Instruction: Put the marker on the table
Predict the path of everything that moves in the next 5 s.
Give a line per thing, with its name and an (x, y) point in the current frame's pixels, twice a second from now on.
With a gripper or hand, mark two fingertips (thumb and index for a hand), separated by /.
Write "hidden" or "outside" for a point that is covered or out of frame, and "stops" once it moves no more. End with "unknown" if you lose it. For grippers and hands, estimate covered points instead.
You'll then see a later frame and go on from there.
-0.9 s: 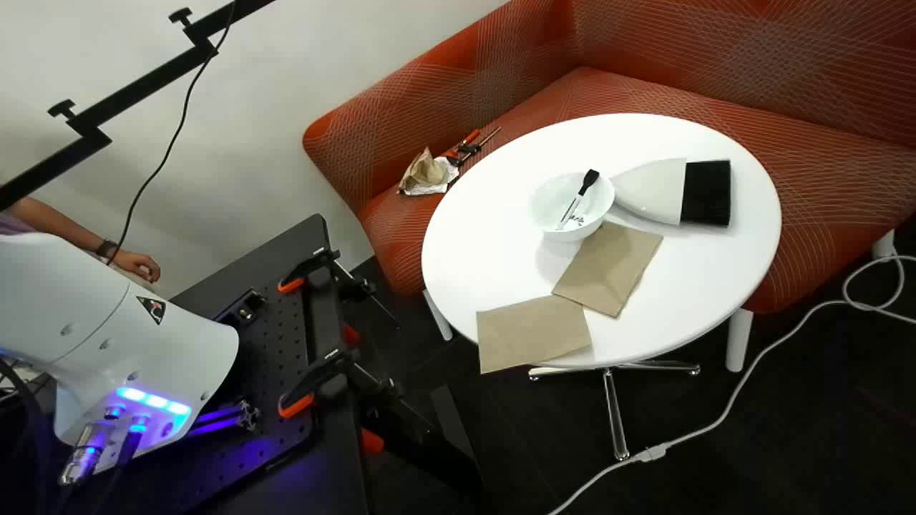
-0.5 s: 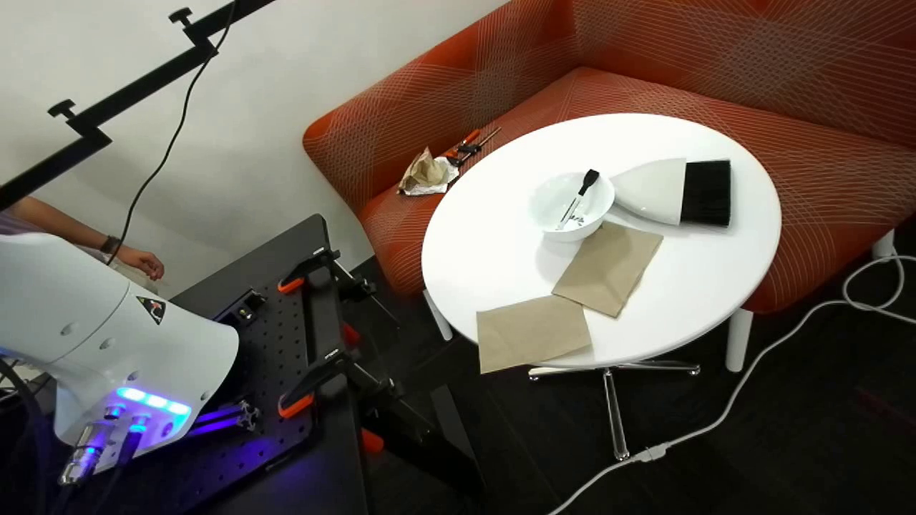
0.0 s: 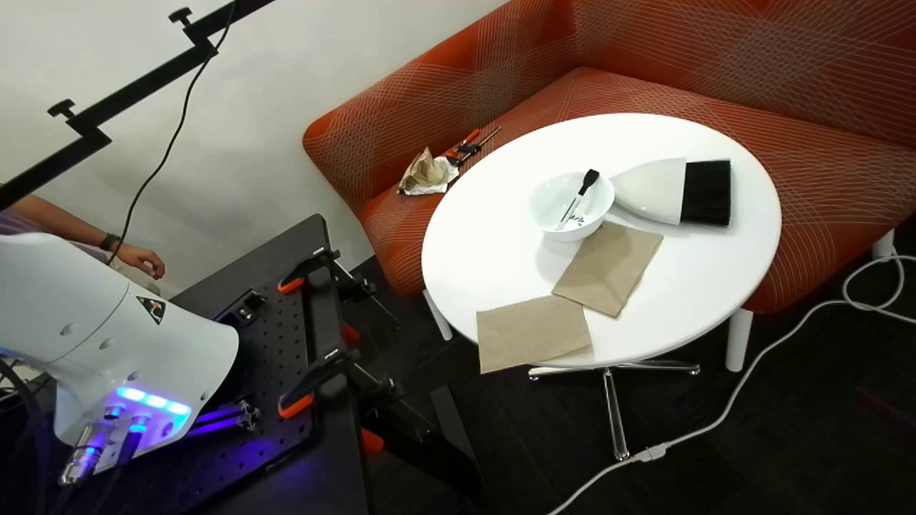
gripper: outside outside (498, 67)/(455, 47) (501, 97)/(461, 75) (510, 100)/(469, 79) (542, 138)/(501, 118) (563, 173)/(526, 151) (573, 185)/(550, 171) (576, 198)/(552, 184) (584, 208)/(562, 195) (589, 213)/(576, 206)

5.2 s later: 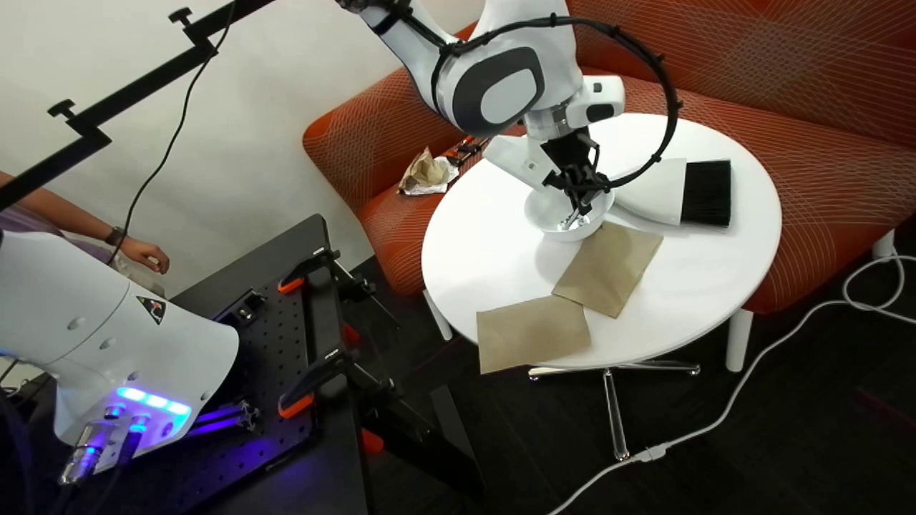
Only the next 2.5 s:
black and white marker: (581, 203) (570, 176) (550, 127) (560, 119) (567, 130) (572, 149)
human hand on the left: outside outside (4, 213)/(21, 213) (61, 212)/(89, 215) (74, 210)/(107, 213) (66, 207)/(102, 209)
gripper: (586, 211)/(581, 209) (580, 174)/(575, 172) (560, 121)/(555, 120) (569, 106)/(563, 106) (572, 129)/(567, 129) (576, 135)/(564, 136)

